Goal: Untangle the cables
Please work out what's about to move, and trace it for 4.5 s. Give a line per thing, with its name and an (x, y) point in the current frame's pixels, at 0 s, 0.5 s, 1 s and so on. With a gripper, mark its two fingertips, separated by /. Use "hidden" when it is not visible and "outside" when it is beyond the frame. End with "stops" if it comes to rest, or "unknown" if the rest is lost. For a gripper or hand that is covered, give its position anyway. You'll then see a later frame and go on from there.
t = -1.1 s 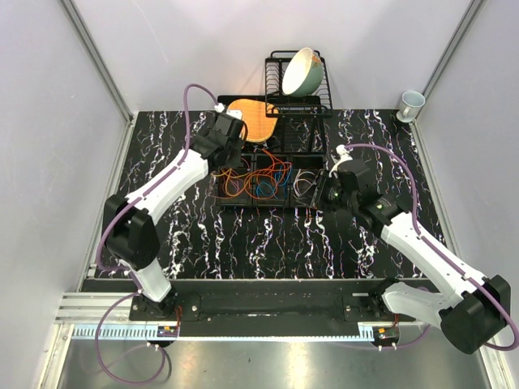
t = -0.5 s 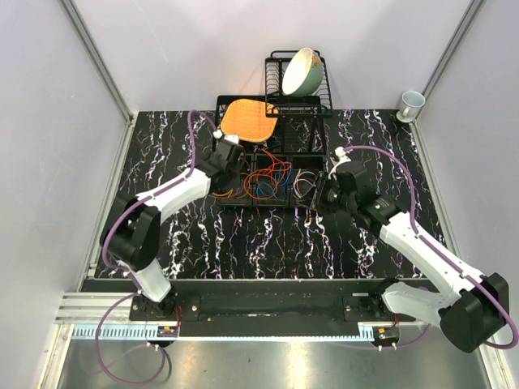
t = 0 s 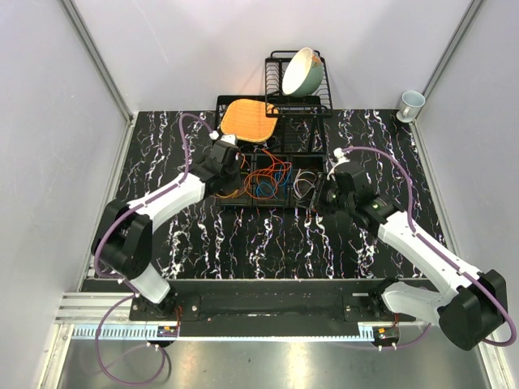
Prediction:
left gripper: (236, 183)/(230, 186) (235, 189)/(229, 191) (237, 185)/(231, 187) (240, 178)/(233, 180) (238, 162)/(235, 175) (224, 149)/(229, 181) (201, 182)/(205, 214) (190, 189)/(198, 221) (186, 192)/(195, 223) (186, 191)/(195, 223)
right gripper: (307, 206)/(312, 210) (304, 205)/(312, 211) (301, 205)/(311, 212) (299, 206)/(311, 212) (296, 204)/(309, 211) (304, 204)/(318, 212) (334, 210)/(344, 221) (347, 207)/(355, 216) (353, 192)/(359, 199) (354, 186)/(360, 193)

